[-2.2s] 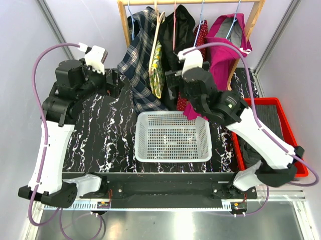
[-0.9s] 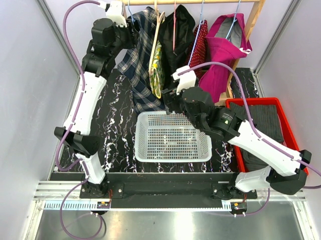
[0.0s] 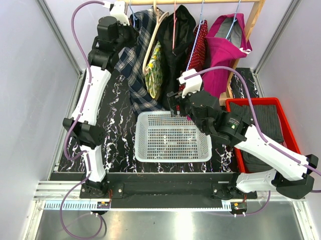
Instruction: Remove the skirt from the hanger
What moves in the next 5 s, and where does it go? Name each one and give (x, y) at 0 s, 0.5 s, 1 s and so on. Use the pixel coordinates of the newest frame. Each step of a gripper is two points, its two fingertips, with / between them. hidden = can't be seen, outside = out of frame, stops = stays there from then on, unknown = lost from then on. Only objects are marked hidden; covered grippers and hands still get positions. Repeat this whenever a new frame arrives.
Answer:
navy plaid skirt: (139, 62) (126, 67) (103, 117) (117, 120) (123, 120) (121, 123) (120, 132) (128, 146) (138, 154) (137, 153) (134, 149)
light blue wire hanger: (133, 25) (120, 27) (96, 81) (120, 82) (132, 80) (128, 86) (126, 99) (131, 117) (134, 128) (136, 124) (135, 119)
yellow lemon-print skirt: (154, 70) (154, 74) (156, 58) (158, 47) (158, 48) (157, 49) (159, 52) (159, 56) stops
wooden hanger: (154, 37) (153, 39) (157, 38) (162, 36) (163, 34) (162, 34) (162, 34) (161, 36) stops
robot's left gripper: (137, 33)/(137, 33) (123, 33)/(123, 33) (97, 87)/(97, 88) (129, 84)/(129, 84) (132, 83)/(132, 83) (127, 89)/(128, 89) (126, 103)/(126, 103) (124, 121)/(124, 121) (133, 130)/(133, 130) (131, 125)/(131, 125) (127, 118)/(127, 118)
robot's right gripper: (169, 100)/(187, 93) (168, 101)/(185, 94) (165, 96)/(184, 88) (133, 84)/(152, 74) (122, 86)/(138, 79) (138, 83)/(156, 80) (141, 80)/(159, 78) (169, 115)/(183, 97) (159, 130)/(165, 107) (164, 121)/(164, 121) (178, 131)/(190, 114)

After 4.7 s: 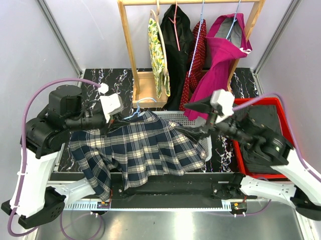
navy plaid skirt: (134, 151) (134, 146) (139, 136) (152, 124) (146, 127) (146, 134) (149, 141) (148, 144) (149, 144) (156, 143) (158, 143)
light blue wire hanger: (136, 120) (134, 118) (133, 114) (138, 109) (139, 104) (140, 111) (138, 119) (137, 121) (137, 115) (138, 109) (138, 108)
robot's left gripper: (130, 122)/(130, 122) (126, 117)/(126, 117) (125, 118)/(126, 118) (130, 112)/(130, 112) (134, 113)/(134, 113) (130, 115)/(130, 115) (129, 123)/(129, 123) (131, 122)/(131, 123) (132, 119)/(132, 120) (133, 105)/(137, 131) (135, 99)/(142, 119)
robot's right gripper: (174, 126)/(183, 105) (175, 134)/(186, 119) (190, 112)/(190, 112) (213, 77)/(213, 77) (182, 88)/(191, 83) (184, 93)/(199, 76) (158, 124)/(161, 107) (158, 126)/(158, 125) (160, 118)/(160, 118) (165, 114)/(165, 114) (165, 114)/(165, 114)

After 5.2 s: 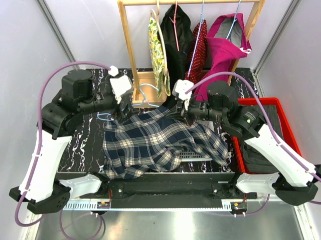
navy plaid skirt: (159, 143) (162, 142) (165, 140) (166, 137) (164, 131) (160, 128) (161, 129) (168, 131) (202, 118) (223, 122) (184, 117)
light blue wire hanger: (137, 107) (145, 105) (147, 98) (148, 95) (148, 93) (137, 82) (138, 81) (138, 91) (126, 73) (125, 83) (98, 56)
yellow lemon-print skirt: (159, 56) (159, 56) (159, 56) (159, 56) (159, 56) (159, 56) (159, 56) (158, 57) (156, 59) (147, 66) (151, 67)
wooden hanger: (160, 37) (160, 37) (160, 37) (160, 37) (160, 37) (160, 37) (160, 37) (159, 37) (155, 37) (149, 35) (153, 37)
robot's left gripper: (132, 91)/(140, 110) (125, 102)/(130, 119) (117, 95)/(121, 108) (117, 107)/(117, 107) (121, 107)/(121, 107) (105, 101)/(105, 101) (102, 93)/(102, 94) (102, 109)/(102, 109) (91, 99)/(91, 99) (97, 115)/(97, 115) (72, 99)/(72, 99)
robot's right gripper: (167, 114)/(167, 114) (172, 111)/(172, 111) (176, 107)/(176, 107) (177, 104)/(177, 104) (176, 82)/(177, 82) (177, 80)/(195, 68) (169, 117)/(183, 104) (164, 133)/(164, 133) (225, 76)/(225, 76) (207, 77)/(207, 77) (167, 79)/(167, 79)

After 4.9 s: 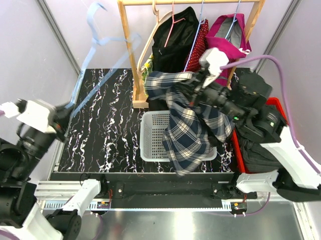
navy plaid skirt: (190, 116) (158, 124) (168, 134) (178, 138) (173, 141) (174, 142) (177, 141) (180, 143) stops
light blue wire hanger: (101, 58) (86, 46) (100, 50) (115, 51) (124, 40) (127, 35) (131, 37) (134, 36) (136, 35) stops
robot's left gripper: (75, 102)/(75, 102) (70, 89)/(70, 89) (84, 82)/(84, 82) (98, 82)/(98, 82) (109, 64)/(109, 64) (112, 57)/(112, 57) (118, 63)/(118, 63) (111, 67)/(125, 70) (95, 66)/(119, 73) (103, 78)/(124, 87) (117, 60)/(137, 70)
robot's right gripper: (171, 80)/(171, 80) (147, 86)/(147, 86) (196, 97)/(196, 97) (189, 98)/(189, 98) (168, 101)/(168, 101) (164, 111)/(164, 111) (171, 133)/(171, 133) (175, 139)/(177, 138) (164, 127)/(176, 121) (199, 109)/(208, 107) (188, 129)/(190, 128)

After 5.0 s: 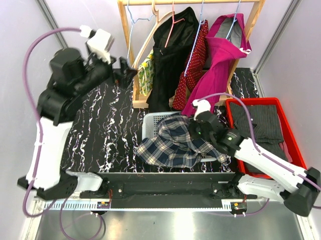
yellow lemon-print skirt: (149, 70) (149, 70) (147, 70) (147, 70) (147, 70) (147, 69) (136, 68) (131, 69) (133, 81) (137, 84) (155, 83)
wooden hanger: (152, 37) (152, 37) (152, 37) (153, 37) (153, 37) (155, 37) (137, 35) (124, 39) (128, 50) (129, 52) (128, 43)
robot's left gripper: (117, 60)/(137, 70) (136, 48)/(155, 56) (143, 47)/(149, 50) (134, 48)/(148, 56) (137, 51)/(147, 57) (145, 52)/(145, 52) (125, 48)/(126, 48) (96, 66)/(97, 67) (105, 77)/(105, 77) (105, 79)/(106, 80) (110, 76)/(111, 77)
robot's right gripper: (188, 129)/(190, 128) (175, 140)/(175, 140) (176, 139)/(177, 139) (176, 139)/(180, 138) (178, 138)/(181, 138) (179, 137)/(183, 136) (178, 136)/(182, 135) (144, 119)/(148, 117) (132, 106)/(132, 107) (129, 103)/(129, 104) (136, 93)/(136, 93)

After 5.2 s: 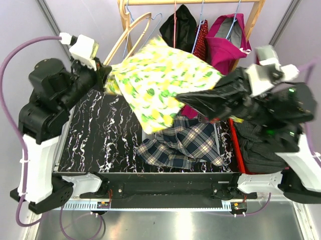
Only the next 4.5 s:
yellow lemon-print skirt: (163, 83) (195, 132) (192, 136) (181, 135) (175, 142) (174, 144) (175, 146) (176, 144) stops
wooden hanger: (128, 39) (134, 40) (143, 36) (149, 35) (151, 34) (151, 36) stops
robot's left gripper: (110, 66)/(111, 67) (122, 58)/(122, 58) (133, 49)/(133, 49) (136, 49)/(137, 49) (125, 56)/(144, 62) (119, 56)/(140, 62) (122, 42)/(145, 52) (158, 41)/(177, 50) (165, 28)/(185, 35) (170, 35)/(180, 38)
robot's right gripper: (176, 91)/(176, 91) (191, 99)/(191, 99) (178, 108)/(178, 108) (165, 123)/(165, 123) (168, 139)/(168, 139) (170, 146)/(170, 146) (164, 144)/(174, 148) (164, 137)/(177, 131) (166, 143)/(178, 131) (173, 143)/(184, 132)

